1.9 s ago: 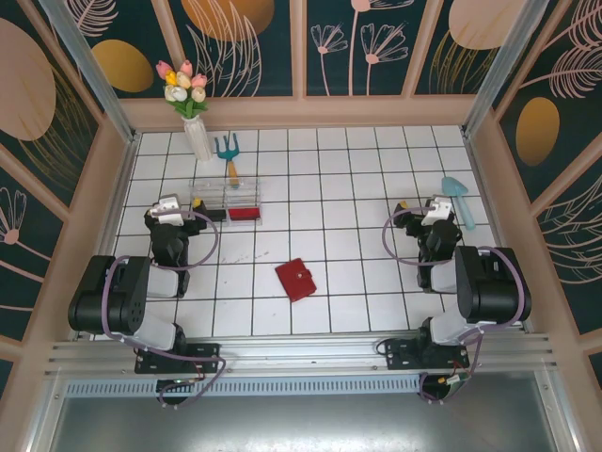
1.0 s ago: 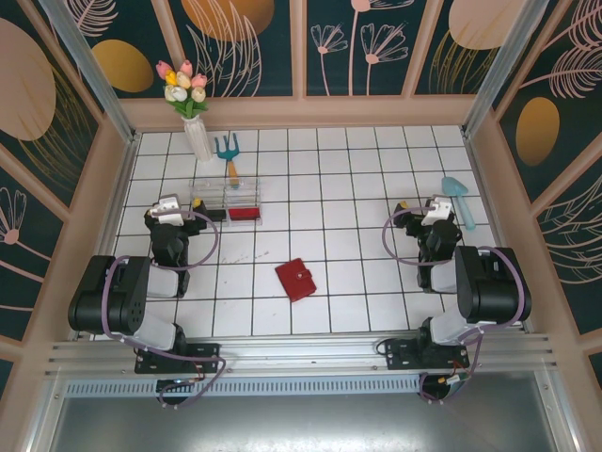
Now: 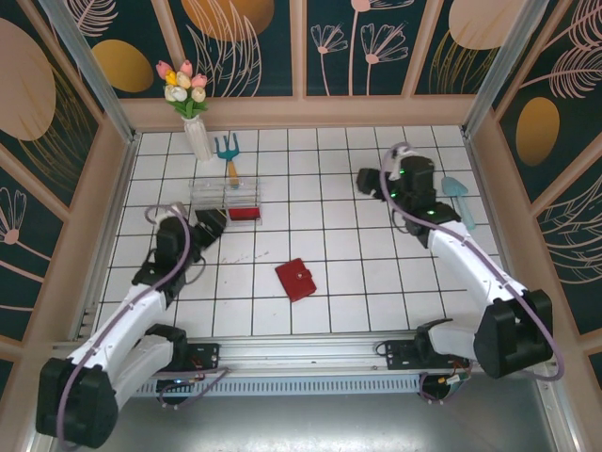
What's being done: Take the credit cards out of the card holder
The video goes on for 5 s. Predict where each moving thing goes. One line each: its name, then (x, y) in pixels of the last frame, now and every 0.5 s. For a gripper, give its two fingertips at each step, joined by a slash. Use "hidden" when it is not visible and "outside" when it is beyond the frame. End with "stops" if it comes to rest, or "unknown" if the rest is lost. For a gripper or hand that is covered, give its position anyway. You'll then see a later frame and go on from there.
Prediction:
red card holder: (295, 280) (295, 280) (296, 280) (297, 280) (299, 279) (305, 278) (310, 277) (311, 276) (311, 275) (312, 273) (314, 267)
robot's left gripper: (205, 228)/(220, 214) (262, 273)/(273, 261) (276, 277)/(285, 269) (281, 278)/(285, 275) (282, 277)/(283, 276) (279, 278)/(279, 278) (282, 276)/(288, 271) (287, 275)/(294, 270) (300, 268)/(301, 268) (298, 268)/(299, 268) (283, 258)/(296, 251)
robot's right gripper: (362, 172)/(388, 174) (311, 248)/(313, 248) (306, 271)/(308, 271) (292, 273)/(301, 268) (292, 277)/(303, 269) (305, 270)/(307, 269) (302, 274)/(314, 267) (308, 274)/(316, 270) (312, 270)/(313, 269) (326, 260)/(326, 260) (314, 240)/(314, 240)

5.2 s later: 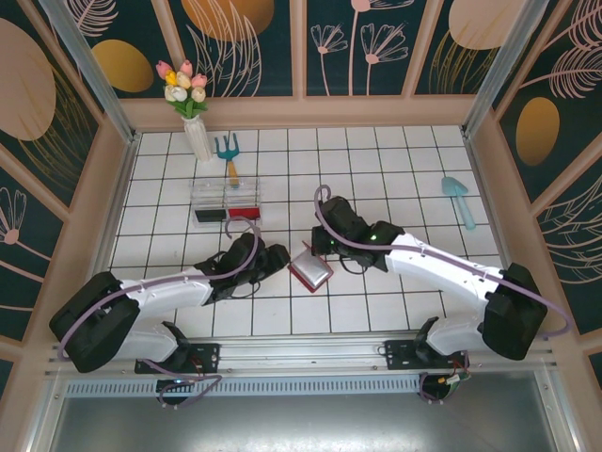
red card holder: (315, 263) (329, 259) (335, 256) (335, 257) (337, 257) (337, 256) (337, 256) (337, 256) (338, 256) (344, 256) (346, 256)
robot's left gripper: (276, 262)/(288, 255) (284, 265)/(295, 260) (300, 260)/(308, 256) (318, 252)/(324, 250) (315, 254)/(322, 251) (317, 256)/(325, 253) (320, 255)/(329, 252) (317, 256)/(327, 253) (328, 255)/(337, 252) (351, 252)/(360, 250) (366, 257)/(375, 256)
robot's right gripper: (314, 235)/(314, 235) (376, 245)/(376, 245) (357, 225)/(370, 226) (338, 235)/(341, 235) (353, 257)/(356, 257) (350, 253)/(353, 253) (350, 253)/(353, 253) (350, 253)/(353, 253) (350, 253)/(353, 253) (365, 239)/(370, 240) (376, 229)/(381, 231)

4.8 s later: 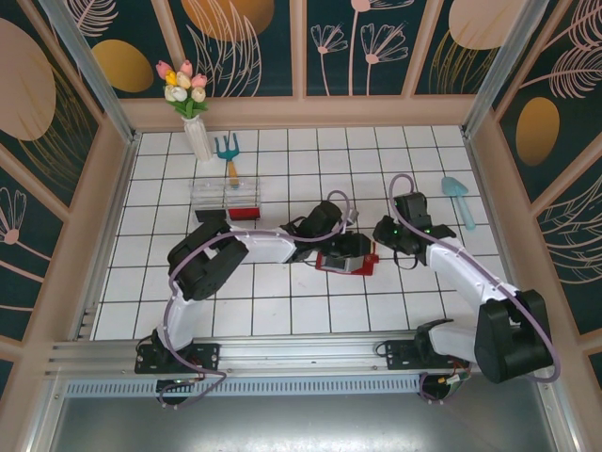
robot's left gripper: (366, 253)/(374, 251) (361, 263)/(369, 262) (354, 244)/(362, 243) (328, 247)/(335, 247) (324, 254)/(329, 253) stops
robot's right gripper: (376, 230)/(381, 232) (367, 236)/(368, 237) (365, 250)/(366, 251) (355, 245)/(357, 246) (346, 252)/(349, 254) (345, 257)/(348, 259) (343, 256)/(346, 258) (342, 255)/(344, 257) (347, 254)/(347, 254) (354, 251)/(356, 252) (349, 253)/(353, 255)

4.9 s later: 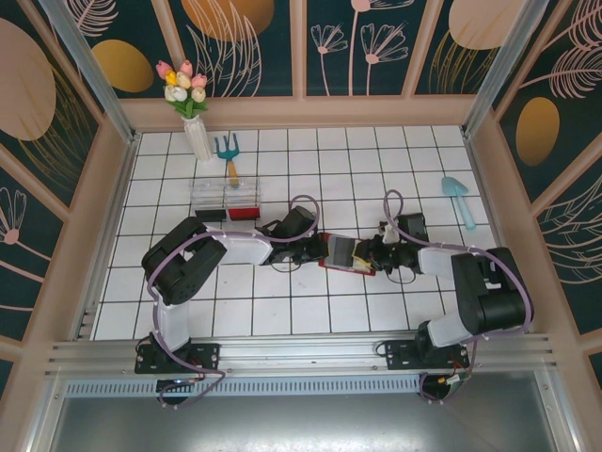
black credit card: (343, 251) (342, 251) (356, 249) (360, 235) (344, 205) (325, 197) (309, 196) (309, 198) (273, 196) (223, 215) (210, 223)
robot's left gripper: (328, 253)/(329, 253) (328, 253)/(329, 253) (328, 253)/(329, 253) (327, 251)/(332, 250) (306, 197)/(313, 195) (305, 204)/(309, 202) (305, 201)/(308, 201) (306, 201)/(306, 200) (282, 199)/(282, 199) (218, 222)/(219, 222) (217, 214)/(217, 214)
robot's right gripper: (351, 252)/(355, 255) (347, 253)/(347, 253) (356, 248)/(357, 248) (367, 240)/(367, 240) (353, 208)/(353, 208) (327, 197)/(327, 197) (319, 199)/(319, 199) (319, 200)/(320, 200) (325, 192)/(337, 195) (313, 186)/(334, 184) (311, 182)/(334, 181)

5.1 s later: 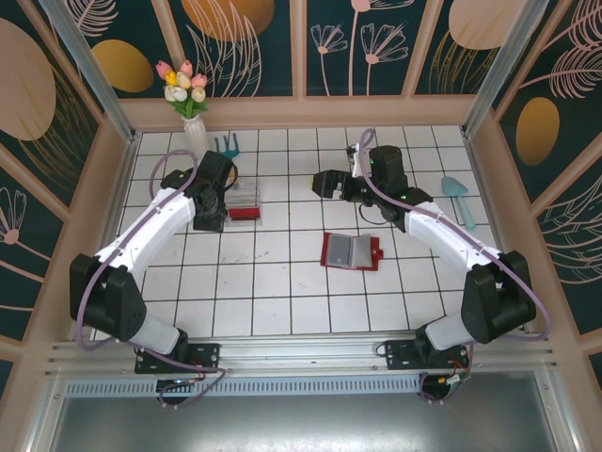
robot's left gripper: (215, 216)/(215, 216) (210, 221)/(210, 220) (210, 213)/(210, 213) (213, 214)/(213, 213) (213, 213)/(213, 212) (212, 211)/(213, 201) (206, 201)/(210, 189) (241, 200)/(252, 190) (313, 232)/(316, 230) (329, 248)/(334, 247) (334, 251)/(339, 249)
robot's right gripper: (311, 182)/(334, 181) (311, 182)/(334, 180) (310, 183)/(333, 182) (310, 181)/(333, 181) (310, 182)/(333, 182) (309, 183)/(332, 183) (310, 184)/(333, 184) (323, 201)/(343, 201) (350, 243)/(350, 243) (351, 253)/(351, 253) (351, 253)/(351, 253)

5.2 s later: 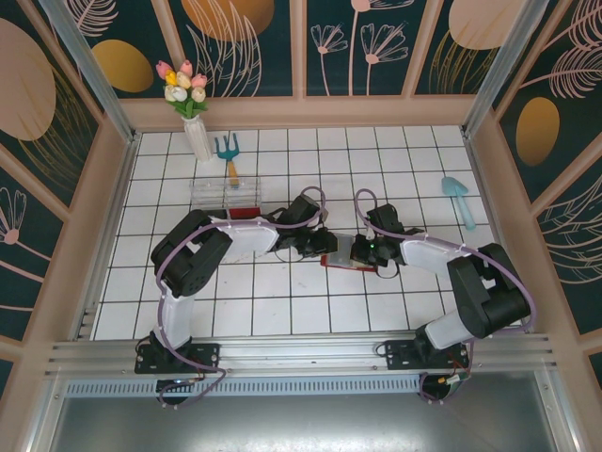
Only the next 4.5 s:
robot's left gripper: (334, 251)/(339, 250) (343, 247)/(348, 246) (369, 245)/(374, 243) (338, 240)/(342, 239) (331, 244)/(332, 244) stops
robot's right gripper: (351, 253)/(351, 253) (353, 248)/(354, 248) (383, 224)/(386, 225) (365, 228)/(368, 229) (349, 240)/(353, 242) (347, 248)/(350, 249) (347, 248)/(348, 249) (346, 247)/(349, 249) (352, 245)/(353, 245) (355, 246)/(357, 248)

